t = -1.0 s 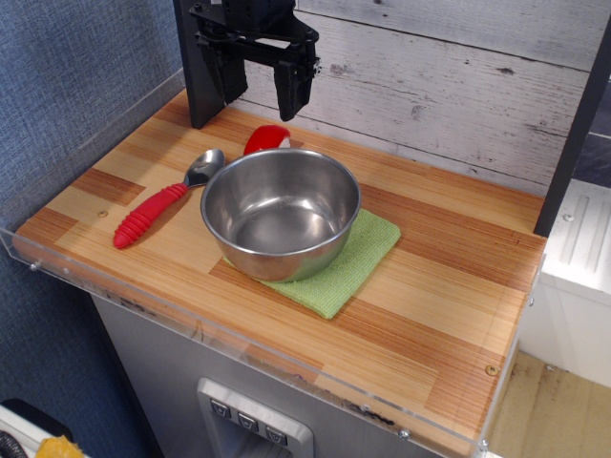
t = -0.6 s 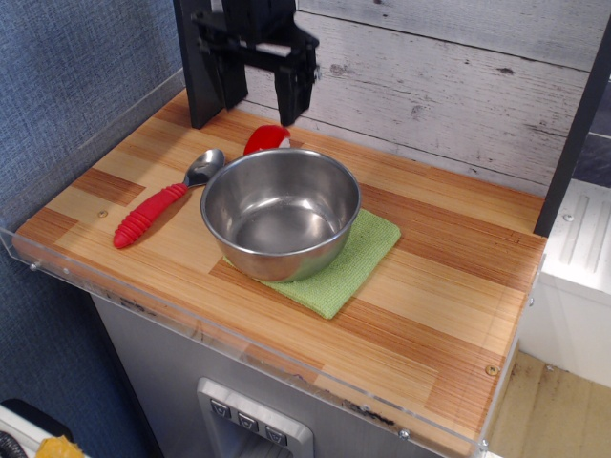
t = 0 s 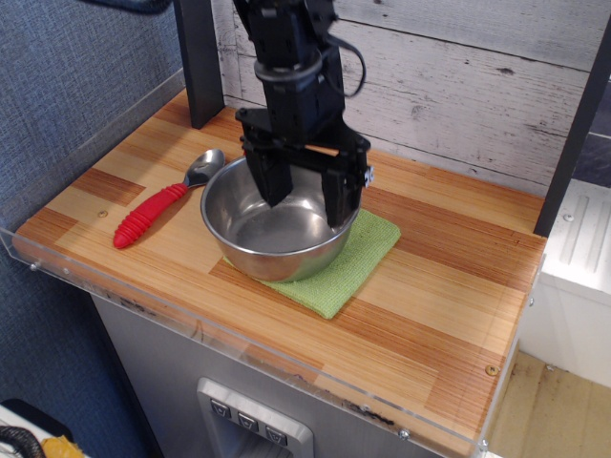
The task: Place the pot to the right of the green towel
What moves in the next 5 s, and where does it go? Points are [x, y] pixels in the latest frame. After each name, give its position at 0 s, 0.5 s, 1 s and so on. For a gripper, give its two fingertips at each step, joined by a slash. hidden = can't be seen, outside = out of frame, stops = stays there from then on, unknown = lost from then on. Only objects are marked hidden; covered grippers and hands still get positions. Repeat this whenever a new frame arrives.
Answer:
stainless steel pot: [281, 215] [281, 215] [274, 215] [256, 206] [236, 159] [355, 194] [427, 244] [445, 245] stops
black robot gripper: [273, 205]/[335, 226] [285, 229]/[343, 259] [295, 249]/[329, 269] [302, 240]/[316, 251] [291, 192]/[306, 202] [402, 226]/[417, 237] [468, 286]/[482, 297] [478, 298]/[498, 316] [458, 290]/[504, 335] [354, 192]/[425, 232] [281, 125]/[359, 156]

